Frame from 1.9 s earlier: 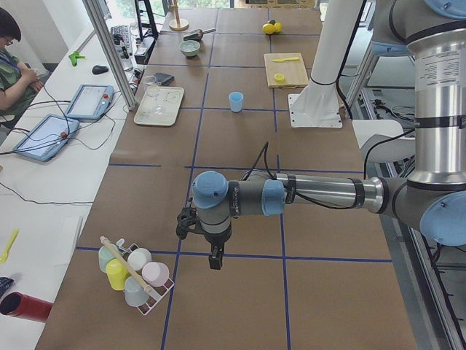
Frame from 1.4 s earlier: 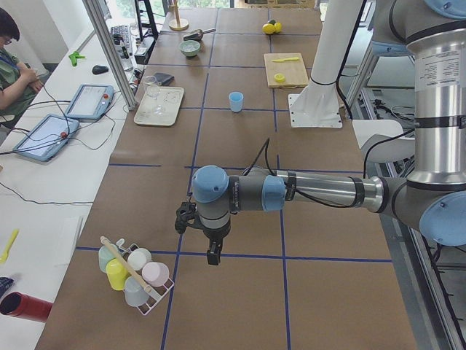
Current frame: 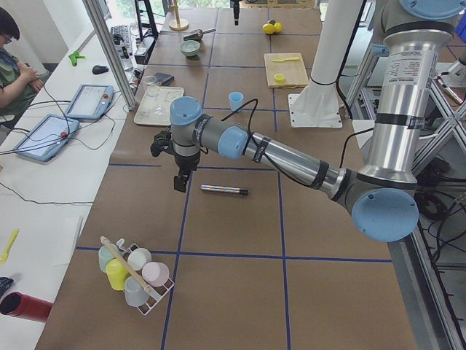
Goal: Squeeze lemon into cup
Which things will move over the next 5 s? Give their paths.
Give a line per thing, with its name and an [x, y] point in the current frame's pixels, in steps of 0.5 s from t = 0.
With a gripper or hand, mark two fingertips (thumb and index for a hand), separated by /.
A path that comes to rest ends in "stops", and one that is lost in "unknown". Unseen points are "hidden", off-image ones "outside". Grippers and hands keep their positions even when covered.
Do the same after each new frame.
robot's left gripper: [183, 192]/[193, 172] [185, 188]/[195, 169] [187, 184]/[197, 164] stops
robot's right gripper: [236, 26]/[236, 21] [248, 48]/[250, 42] [261, 63]/[263, 57] [272, 75]/[274, 68] [275, 79]/[276, 72] [277, 81]/[278, 73] [279, 82]/[280, 74] [279, 83]/[280, 75] [279, 82]/[280, 77] [279, 80]/[280, 76] [279, 77]/[279, 74]

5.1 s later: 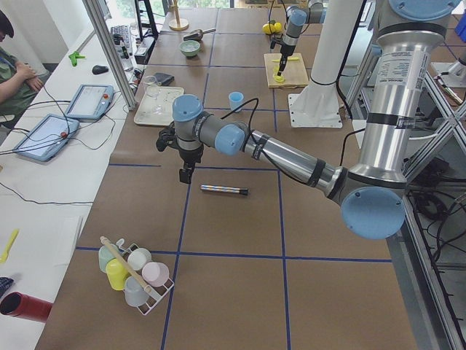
yellow lemon slice: [277, 74] [271, 72] [262, 73] [249, 82] [240, 88] [236, 90] [235, 90] [234, 90] hidden hidden hidden
robot's left gripper: [188, 183]/[198, 164] [188, 183]/[198, 164] [189, 183]/[198, 164] [189, 184]/[198, 165] [189, 184]/[198, 165] [189, 184]/[198, 165] [189, 184]/[198, 165] [189, 184]/[198, 165] [189, 184]/[198, 164] [189, 184]/[198, 164] [200, 180]/[207, 162]
robot's right gripper: [278, 77]/[279, 74] [272, 71]/[273, 69] [264, 74]/[265, 72] [250, 87]/[251, 85] [240, 92]/[241, 91] [236, 90]/[237, 89] [235, 92]/[237, 90] [236, 93]/[238, 92] [235, 93]/[239, 89] [234, 91]/[239, 86] [236, 70]/[240, 62]

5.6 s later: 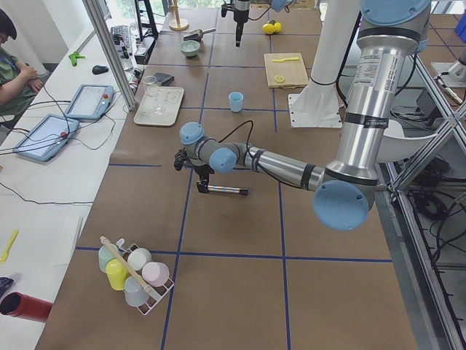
steel muddler with black tip: [224, 190] [224, 190] [224, 190] [222, 181] [219, 168] [218, 137] [218, 105] [220, 85] [224, 71] [227, 58] [227, 60]
hand on the left: [33, 68]/[38, 74] [33, 68]/[38, 74] [34, 69]/[38, 75] [35, 70]/[39, 75] [35, 71]/[40, 76] [35, 71]/[40, 76] [35, 71]/[40, 76] [37, 72]/[42, 76] [41, 74]/[45, 78] [44, 77]/[48, 79] [45, 72]/[50, 74]
hand on the right: [39, 81]/[38, 90] [39, 82]/[38, 90] [39, 82]/[38, 90] [40, 83]/[38, 90] [40, 83]/[38, 90] [40, 83]/[38, 90] [40, 83]/[38, 90] [41, 81]/[41, 87] [42, 78]/[45, 82] [43, 74]/[49, 77] [36, 67]/[42, 70]
robot's left gripper: [207, 192]/[212, 175] [212, 195]/[215, 178] [212, 195]/[215, 181] [213, 192]/[215, 186] [207, 172]/[209, 167] [190, 135]/[193, 130] [200, 100]/[202, 96] [212, 81]/[214, 77] [218, 67]/[220, 63] [220, 52]/[222, 47] [219, 55]/[221, 50]
robot's right gripper: [238, 48]/[239, 40] [238, 45]/[239, 37] [237, 44]/[239, 37] [237, 44]/[238, 37] [236, 44]/[238, 36] [235, 42]/[237, 34] [235, 40]/[237, 33] [232, 35]/[234, 29] [230, 32]/[233, 26] [230, 31]/[232, 24] [229, 26]/[231, 20]

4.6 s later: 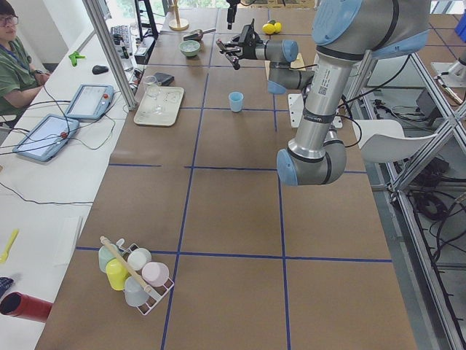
steel muddler with black tip: [228, 55] [226, 62] [226, 70] [226, 78] [226, 78] [226, 81] [229, 87] [232, 86] [225, 95] [216, 106] [207, 118]
hand on the right: [44, 74]/[49, 76] [36, 67]/[41, 70] [40, 68]/[41, 74] [44, 70]/[41, 78] [47, 71]/[45, 78] stops
robot's left gripper: [220, 52]/[222, 47] [218, 57]/[221, 52] [219, 68]/[222, 64] [220, 73]/[222, 69] [220, 74]/[222, 70] [219, 76]/[222, 73] [222, 82]/[225, 78] [226, 82]/[228, 78] [223, 65]/[226, 62] [209, 67]/[213, 64] [196, 111]/[200, 108]
robot's right gripper: [230, 31]/[232, 24] [229, 24]/[230, 17] [228, 11]/[226, 4] [227, 8]/[225, 1] [227, 7]/[225, 1] [226, 8]/[225, 1] [226, 8]/[225, 1] [226, 7]/[224, 1] [225, 6]/outside [226, 5]/outside [229, 4]/outside

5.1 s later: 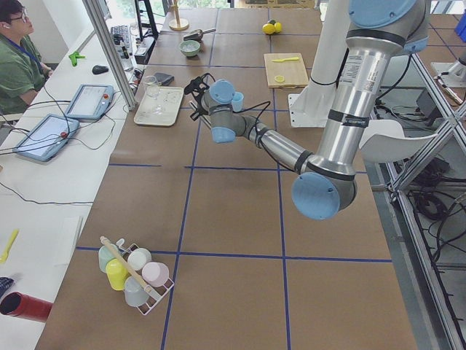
steel muddler with black tip: [206, 120] [210, 147] [214, 175] [220, 179] [224, 176] [225, 176] [226, 176] [226, 176] [226, 176] hidden hidden
green-handled reacher stick: [84, 45] [84, 45] [84, 45] [84, 45] [84, 45] [84, 45] [82, 43] [69, 35] [58, 29] [52, 30] [48, 33]
hand on the left: outside outside outside [41, 58]/[46, 64] [49, 56]/[55, 62] [64, 54]/[71, 58] [75, 52]/[83, 55] [72, 47]/[80, 51] [69, 44]/[77, 47] [66, 45]/[75, 47] [63, 45]/[71, 46]
robot's left gripper: [196, 117]/[200, 113] [199, 158]/[201, 152] [203, 182]/[204, 177] [208, 185]/[208, 180] [215, 181]/[215, 176] [216, 181]/[216, 176] [212, 181]/[215, 166] [198, 184]/[204, 168] [190, 225]/[200, 205] [195, 258]/[206, 234] [208, 263]/[216, 237]

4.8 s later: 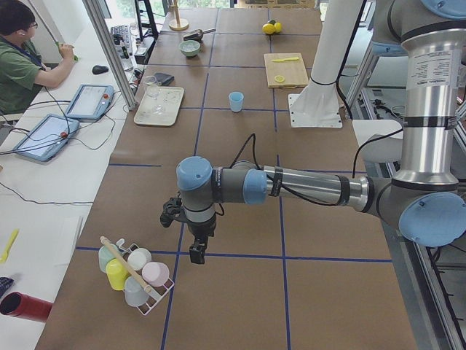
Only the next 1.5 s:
green-handled reacher stick: [49, 31] [47, 37] [46, 42] [45, 46]
hand on the left: [65, 45]/[74, 47] [60, 45]/[68, 45] [55, 45]/[62, 43] [52, 45]/[58, 42]
robot's left gripper: [201, 262]/[211, 237] [214, 259]/[221, 233] [215, 254]/[221, 229] [215, 254]/[221, 228]

